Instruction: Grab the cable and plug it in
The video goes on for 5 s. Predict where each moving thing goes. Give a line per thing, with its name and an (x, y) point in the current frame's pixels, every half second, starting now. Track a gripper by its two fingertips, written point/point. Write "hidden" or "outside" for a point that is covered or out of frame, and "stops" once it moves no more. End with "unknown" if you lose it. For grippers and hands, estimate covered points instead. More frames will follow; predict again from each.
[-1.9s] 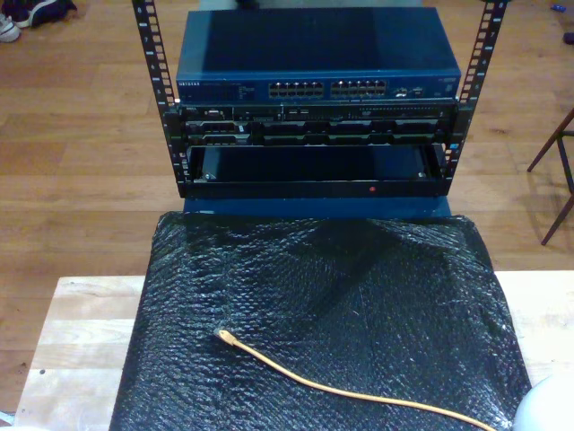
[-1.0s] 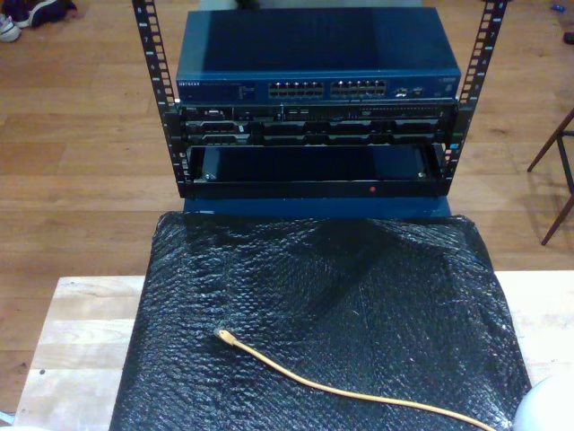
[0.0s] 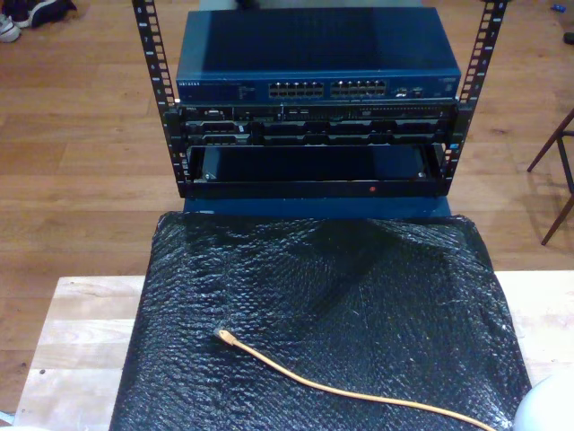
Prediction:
robot's left gripper: outside outside outside outside outside outside outside (76, 411)/outside (83, 405)/outside (85, 409)/outside (86, 412)/outside
robot's right gripper: outside outside outside outside outside outside outside outside (554, 314)/(556, 262) (435, 321)/(445, 269) (357, 386)/(364, 331)

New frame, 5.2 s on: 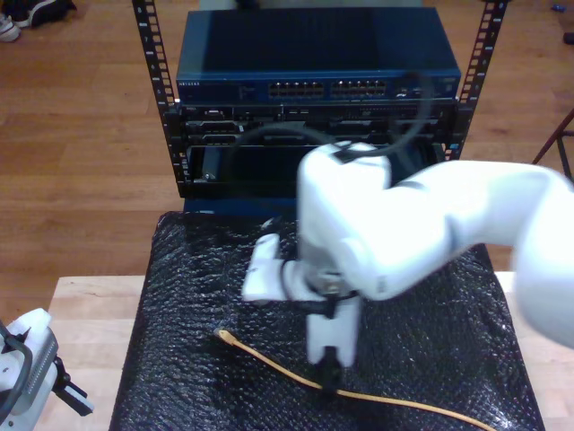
robot's right gripper: (336, 395)/(342, 340) (279, 394)/(302, 343) (244, 389)/(270, 344) (239, 370)/(269, 329) (242, 351)/(271, 312) (240, 352)/(266, 316) (236, 349)/(259, 318) (236, 351)/(253, 327) (235, 349)/(249, 330) (235, 348)/(246, 332) (237, 346)/(243, 337)

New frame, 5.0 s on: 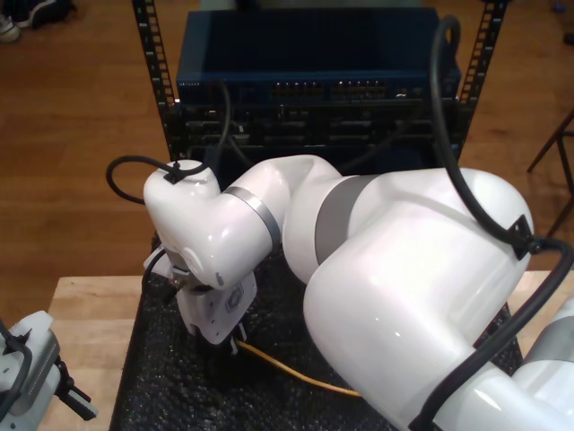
yellow ethernet cable: (352, 392) (356, 381) (379, 346) (417, 321) (441, 326) (446, 331) (444, 336) (442, 332) stops
robot's left gripper: (89, 416)/outside (90, 417)/outside (90, 417)/outside (103, 396)/outside (209, 352)/(186, 409) (255, 297)/(241, 348) (289, 259)/(277, 310) (302, 243)/(294, 287) (307, 246)/(300, 283) (306, 250)/(301, 279) (308, 253)/(304, 276)
robot's right gripper: (237, 346)/(243, 338) (235, 326)/(239, 320) (253, 303)/(254, 296) (286, 269)/(286, 261) (338, 276)/(337, 267) (337, 278)/(336, 269) (348, 281)/(347, 273) (345, 270)/(344, 261) (342, 271)/(341, 263) (340, 272)/(339, 265) (333, 276)/(333, 268)

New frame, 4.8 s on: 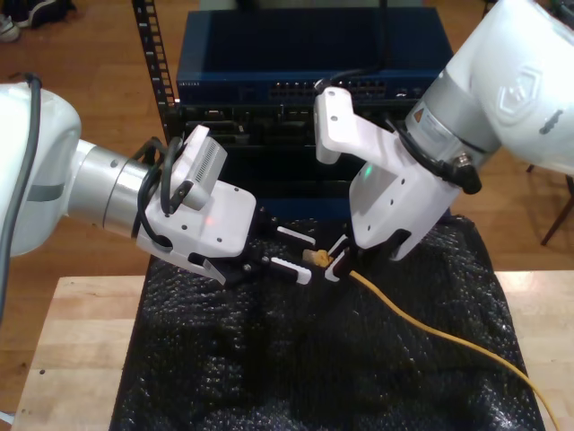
yellow ethernet cable: (439, 333) (436, 333) (434, 333) (434, 334) (431, 330) (428, 315) (422, 317) (427, 314) (423, 315) (423, 307) (421, 298)
robot's left gripper: (308, 252)/(303, 276) (308, 256)/(304, 276) (306, 258)/(304, 275) (303, 260)/(302, 266) (302, 253)/(301, 259) (304, 235)/(303, 240) (294, 238)/(292, 241) (298, 233)/(295, 235) (297, 234)/(293, 236) (288, 224)/(283, 225) (282, 215)/(276, 216)
robot's right gripper: (338, 274)/(337, 266) (328, 276)/(327, 268) (328, 275)/(328, 267) (328, 276)/(327, 268) (339, 272)/(331, 222) (374, 260)/(359, 195) (388, 251)/(367, 174) (376, 237)/(357, 151) (356, 232)/(340, 144) (323, 261)/(298, 173) (319, 236)/(302, 152)

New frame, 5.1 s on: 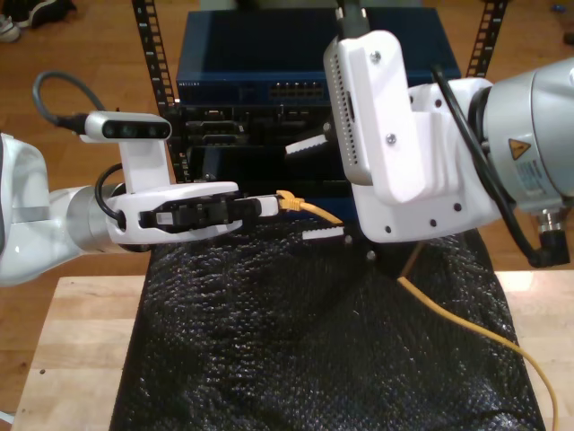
yellow ethernet cable: (421, 296) (423, 291) (429, 279) (429, 279) (427, 279) (427, 277) (428, 275) (429, 273) stops
robot's left gripper: (281, 215)/(274, 216) (280, 214)/(274, 216) (280, 214)/(274, 216) (280, 216)/(273, 217) (277, 213)/(270, 215) (276, 213)/(269, 215) (275, 213)/(268, 214) (276, 214)/(269, 215) (276, 214)/(269, 215) (276, 214)/(268, 215) (273, 215)/(257, 215)
robot's right gripper: (318, 232)/(302, 155) (313, 223)/(301, 163) (309, 215)/(301, 174) (298, 215)/(292, 181) (298, 215)/(292, 181) (296, 212)/(292, 186) (295, 210)/(292, 190) (296, 208)/(293, 188) (297, 208)/(294, 188) (295, 206)/(293, 192) (295, 209)/(293, 197)

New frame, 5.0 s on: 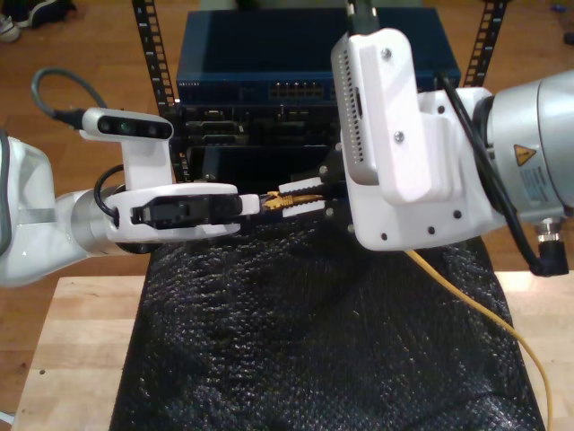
yellow ethernet cable: (430, 271) (427, 266) (451, 255) (494, 243) (513, 253) (521, 260) (521, 264) (519, 267) (518, 273) (516, 281) (514, 288)
robot's left gripper: (273, 215)/(257, 215) (281, 215)/(238, 213) (264, 186)/(213, 188) (217, 183)/(185, 201) (157, 242)/(131, 278) (65, 301)/(22, 354) outside outside outside outside outside
robot's right gripper: (295, 209)/(293, 197) (297, 200)/(295, 189) (332, 172)/(332, 163) (419, 189)/(420, 181) (454, 232)/(455, 226) (466, 246)/(467, 240) (468, 253)/(469, 247) (466, 257)/(467, 252) (466, 263)/(467, 258) (464, 269)/(465, 264) (460, 280)/(460, 275)

